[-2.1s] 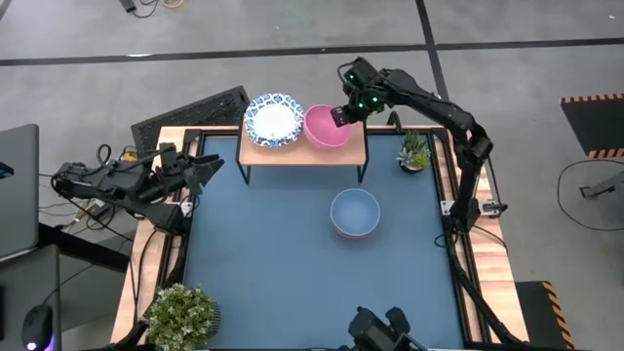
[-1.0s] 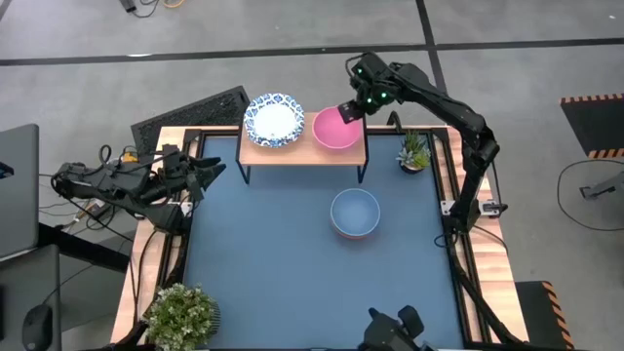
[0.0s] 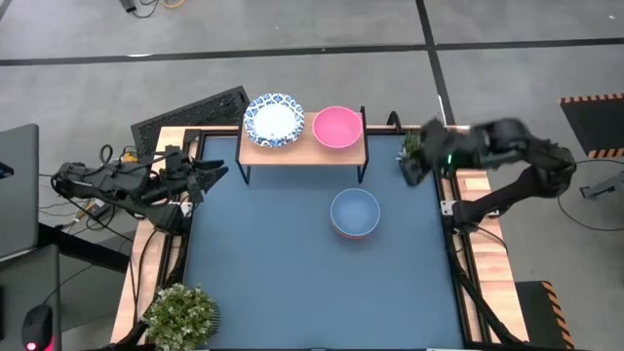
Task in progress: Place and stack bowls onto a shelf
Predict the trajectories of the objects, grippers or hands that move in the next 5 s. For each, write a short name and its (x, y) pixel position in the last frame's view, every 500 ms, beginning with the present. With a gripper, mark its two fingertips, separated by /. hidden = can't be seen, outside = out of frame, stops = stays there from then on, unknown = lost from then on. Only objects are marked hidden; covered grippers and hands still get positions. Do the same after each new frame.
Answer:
blue bowl: (355, 213) (355, 213) (355, 213) (355, 213) (355, 213) (355, 213) (355, 213) (355, 217) (357, 194) (343, 142) (340, 120)
robot's left gripper: (225, 162)/(229, 168) (225, 159)/(229, 165) (235, 166)/(240, 174) (221, 148)/(223, 156) (213, 137)/(217, 145) (216, 133)/(221, 142) (220, 135)/(224, 143) (229, 141)/(234, 146) (232, 144)/(237, 147) stops
robot's right gripper: (401, 159)/(410, 152) (387, 204)/(396, 198) (375, 205)/(385, 200) (374, 186)/(383, 180) (368, 194)/(377, 188) (367, 197)/(376, 192) (367, 198)/(373, 193) (371, 203)/(372, 202) (376, 188)/(377, 188) (360, 120)/(361, 119) (358, 114)/(359, 113)

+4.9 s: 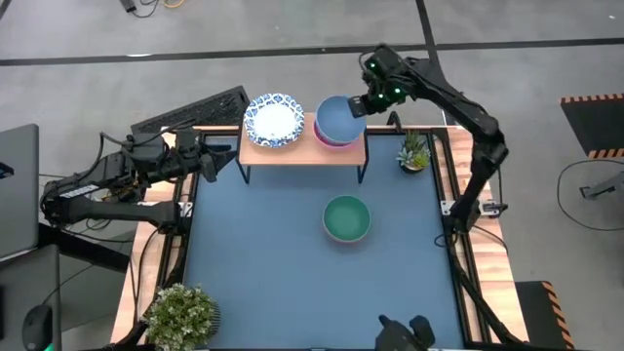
green bowl: (346, 218) (346, 218) (346, 218) (346, 218) (346, 218) (345, 216) (345, 213) (349, 206) (346, 204) (344, 179) (343, 122)
robot's left gripper: (232, 147)/(237, 151) (232, 146)/(237, 152) (233, 149)/(239, 154) (243, 156)/(249, 161) (246, 158)/(251, 164) (244, 159)/(250, 164) stops
robot's right gripper: (359, 111)/(360, 111) (351, 112)/(360, 109) (382, 156)/(393, 151) (368, 203)/(378, 198) (361, 212)/(370, 206) (365, 209)/(366, 208) (362, 201)/(363, 200) (362, 195)/(364, 194) (359, 196)/(360, 196) (353, 173)/(354, 173) (356, 108)/(358, 107)

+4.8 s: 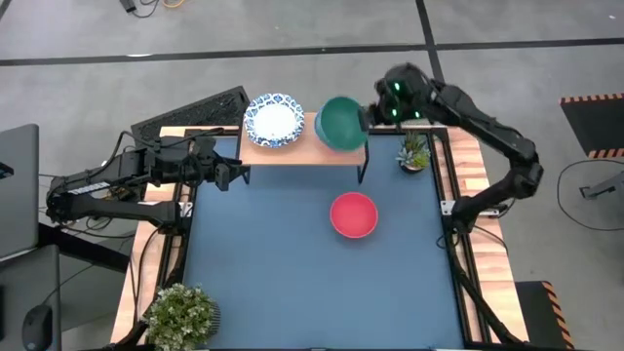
robot's right gripper: (359, 118)/(360, 117) (357, 112)/(359, 111) (357, 111)/(361, 109) (352, 87)/(360, 84) (346, 91)/(353, 88) (349, 100)/(356, 97) (374, 120)/(381, 116) (377, 189)/(392, 182) (367, 204)/(381, 200) (367, 212)/(375, 209) (361, 215)/(362, 215)

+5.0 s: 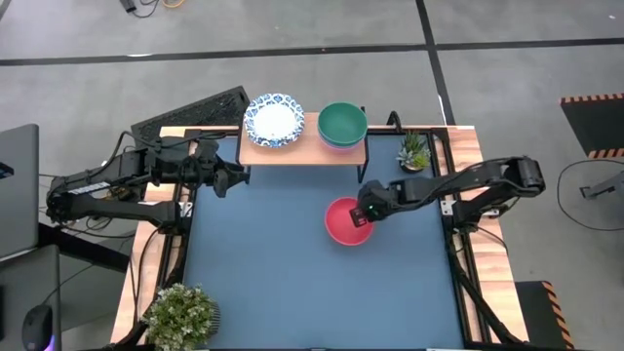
red bowl: (349, 221) (341, 200) (348, 153) (354, 118) (351, 110) (347, 113) (346, 117) (342, 121) stops
robot's right gripper: (363, 216)/(364, 215) (350, 199)/(351, 199) (355, 143)/(356, 143) (371, 112)/(372, 112) (366, 106)/(367, 106) (361, 110)/(362, 110) (358, 116)/(360, 115) (354, 118)/(358, 117) (352, 111)/(358, 110) (351, 111)/(361, 108) (349, 83)/(359, 78)

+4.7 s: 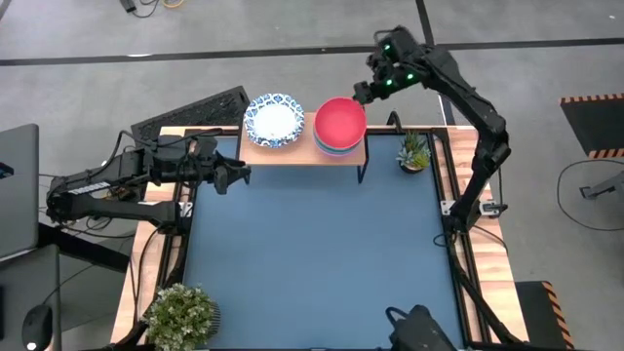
robot's left gripper: (246, 164)/(251, 169) (245, 163)/(251, 167) (245, 163)/(251, 167) (245, 163)/(251, 167) (245, 157)/(251, 162) (245, 158)/(251, 162) (245, 157)/(251, 161) (241, 145)/(244, 152) (223, 145)/(223, 152) (216, 174)/(210, 191) (207, 193)/(198, 206)
robot's right gripper: (351, 101)/(360, 98) (341, 78)/(352, 70) (339, 97)/(348, 91) (334, 96)/(343, 90) (344, 108)/(354, 101) (338, 136)/(347, 130) (336, 137)/(345, 131) (348, 116)/(356, 109) (390, 107)/(397, 99) (407, 149)/(408, 139) (408, 177)/(406, 168)

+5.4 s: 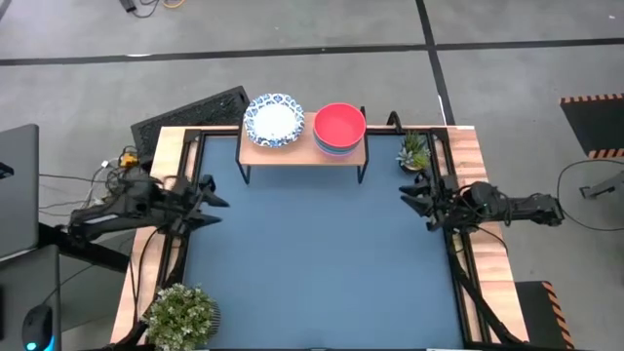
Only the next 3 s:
robot's left gripper: (228, 207)/(220, 219) (243, 213)/(238, 225) (245, 213)/(241, 224) stops
robot's right gripper: (402, 196)/(400, 187) (395, 203)/(394, 193) (393, 203)/(392, 194) stops

